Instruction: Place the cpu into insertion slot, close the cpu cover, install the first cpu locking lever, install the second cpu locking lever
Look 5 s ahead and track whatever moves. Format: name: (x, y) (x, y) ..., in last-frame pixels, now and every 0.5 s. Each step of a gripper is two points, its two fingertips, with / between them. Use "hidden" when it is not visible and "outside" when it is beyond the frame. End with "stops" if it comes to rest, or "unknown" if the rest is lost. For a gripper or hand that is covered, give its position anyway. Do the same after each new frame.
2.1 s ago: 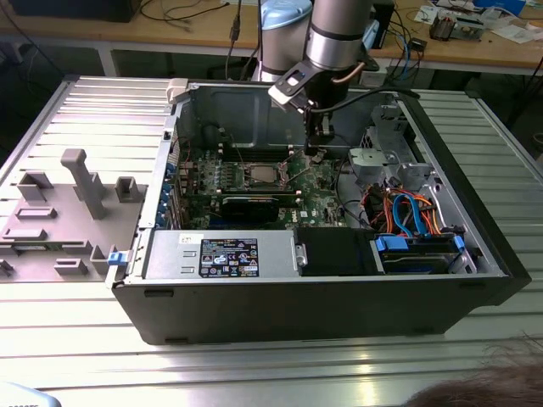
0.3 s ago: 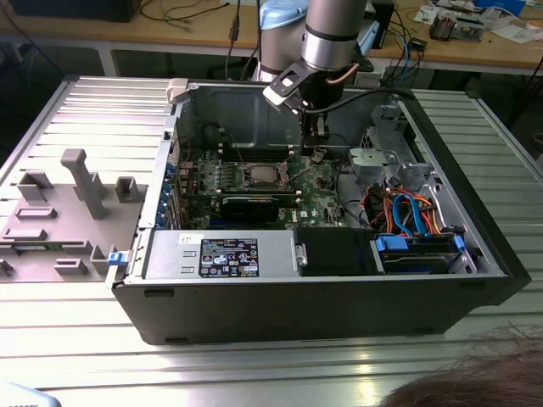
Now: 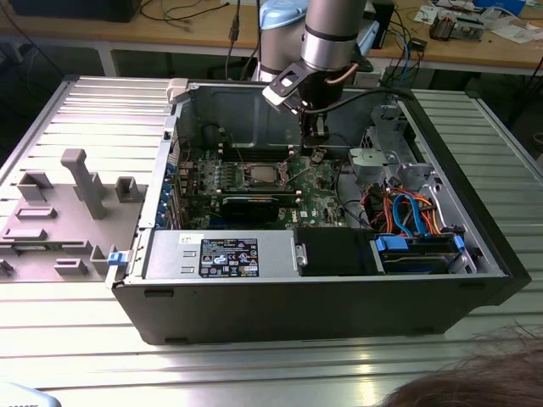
gripper: (305, 154)/(304, 154) (303, 154)/(303, 154) (302, 154)/(302, 154) (301, 154)/(300, 154) (295, 154)/(295, 154) (291, 154)/(291, 154) (299, 154)/(299, 153) (306, 153)/(306, 152) (316, 153)/(316, 152) (315, 154)/(315, 154) (313, 156)/(313, 155)

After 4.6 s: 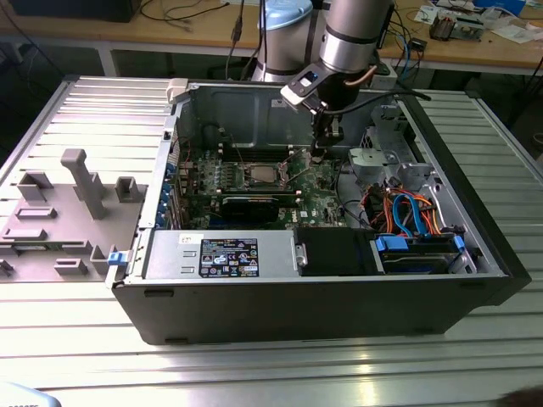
metal cpu cover: (295, 166) (295, 166) (295, 166) (295, 166) (295, 166) (294, 165) (294, 165) (293, 165) (289, 164) (286, 163) (284, 163)
gripper: (315, 155)/(315, 154) (313, 156)/(313, 156) (312, 156)/(312, 156) (312, 156)/(312, 155) (313, 152)/(313, 152) (316, 153)/(316, 153) (315, 156)/(315, 155) (310, 156)/(310, 156) (304, 156)/(304, 156) (303, 156)/(303, 156) (298, 156)/(298, 156)

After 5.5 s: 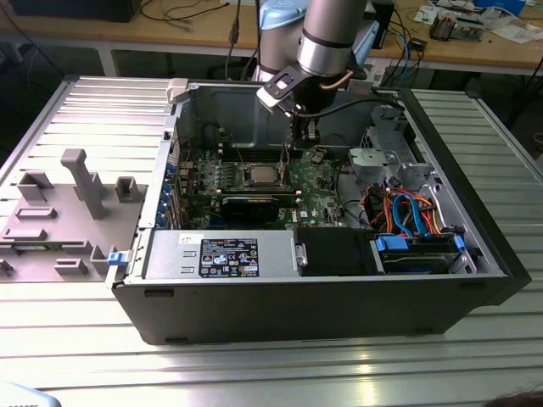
metal cpu cover: (283, 163) (272, 169) (264, 174) stops
gripper: (294, 156)/(294, 156) (290, 156)/(290, 156) (288, 156)/(288, 156) (286, 156)/(286, 156) (285, 156)/(285, 156) (284, 156)/(284, 156) (283, 156)/(282, 156) (281, 156)/(281, 156) (277, 156)/(277, 156) stops

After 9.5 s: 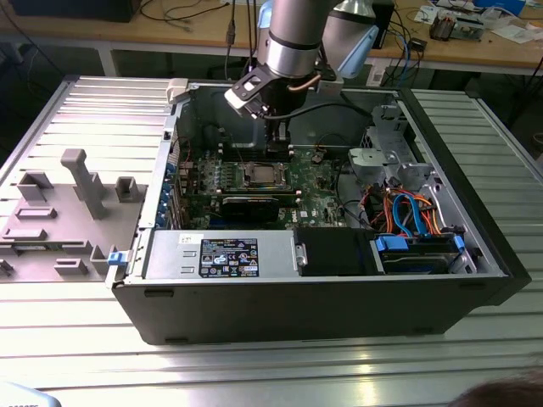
thin metal cpu locking lever: (273, 170) (272, 172) (270, 173) (268, 174) (267, 175) (265, 177) stops
gripper: (270, 157)/(270, 157) (269, 157)/(269, 157) (267, 157)/(267, 157) (262, 162)/(262, 162) (257, 167)/(257, 167) (255, 170)/(255, 170) (254, 173)/(254, 172) (255, 173)/(255, 173) (261, 173)/(261, 173) (263, 172)/(263, 172) (263, 169)/(263, 168)

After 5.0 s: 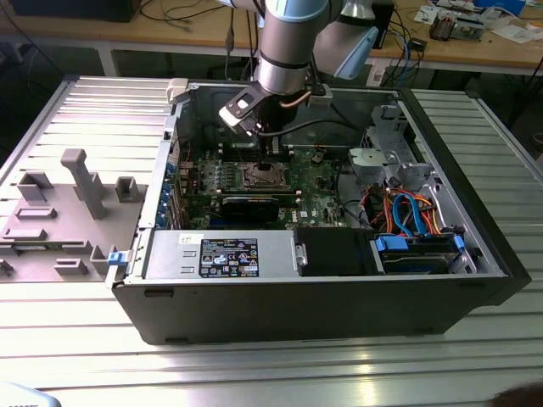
gripper: (263, 169)/(263, 168) (263, 167)/(263, 166) (263, 166)/(263, 166) (263, 166)/(263, 166) (264, 166)/(263, 166) (264, 165)/(263, 165) (264, 160)/(264, 160) (264, 156)/(264, 155) (265, 151)/(265, 151) stops

